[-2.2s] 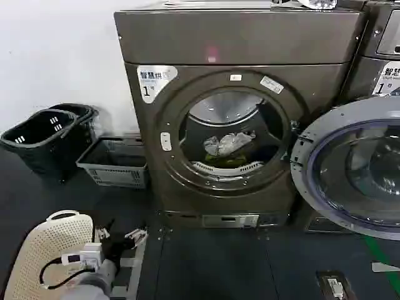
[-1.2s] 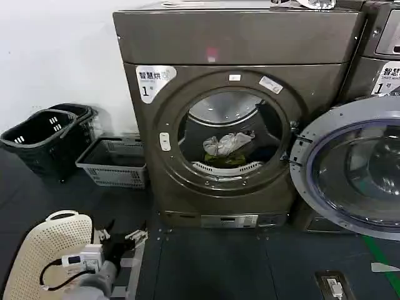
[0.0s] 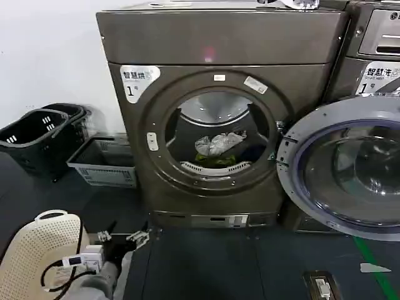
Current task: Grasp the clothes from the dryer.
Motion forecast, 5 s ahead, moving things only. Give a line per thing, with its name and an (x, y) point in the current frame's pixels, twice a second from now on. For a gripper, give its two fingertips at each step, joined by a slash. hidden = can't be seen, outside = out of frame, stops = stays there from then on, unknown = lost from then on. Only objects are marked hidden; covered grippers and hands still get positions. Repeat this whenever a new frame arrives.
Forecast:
yellow-green garment: (215, 161) (209, 160) (203, 160) (197, 160) (190, 160) (184, 161) (180, 161) (179, 161) (179, 162) (177, 167) (175, 174)
robot's left gripper: (123, 215)/(148, 215) (124, 215)/(148, 215) (124, 215)/(148, 215) (125, 217)/(149, 216) (125, 217)/(149, 216) (125, 217)/(149, 217) (125, 216)/(149, 216) (126, 216)/(150, 216) (130, 215)/(154, 215) (133, 215)/(156, 216) (134, 215)/(158, 216)

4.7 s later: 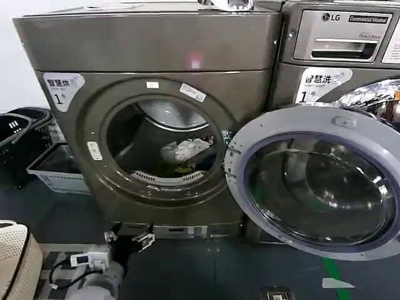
yellow-green garment: (176, 169) (174, 177) (172, 184) (171, 192) (168, 201) (167, 210) (166, 218) stops
robot's left gripper: (133, 215)/(156, 216) (134, 215)/(158, 216) (134, 214)/(158, 215) (133, 215)/(157, 216) (133, 215)/(157, 216) (133, 215)/(157, 216) (130, 209)/(153, 210) (127, 195)/(150, 196) (124, 191)/(143, 203) (148, 179)/(155, 199) (152, 184)/(151, 206)

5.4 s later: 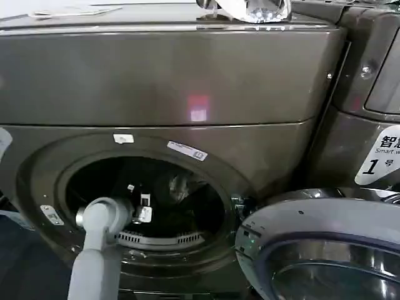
yellow-green garment: (166, 219) (166, 219) (166, 219) (167, 219) (171, 218) (175, 217) (177, 216) (175, 205) (170, 196) (166, 189) (167, 189)
robot's left gripper: (153, 186)/(150, 206) (152, 188)/(149, 208) (160, 191)/(157, 211) (169, 199)/(167, 219) (174, 214)/(174, 214) (179, 216)/(179, 216) (182, 208)/(182, 208) (185, 170)/(185, 170) (163, 141)/(163, 141) (141, 137)/(141, 137) (146, 137)/(146, 137)

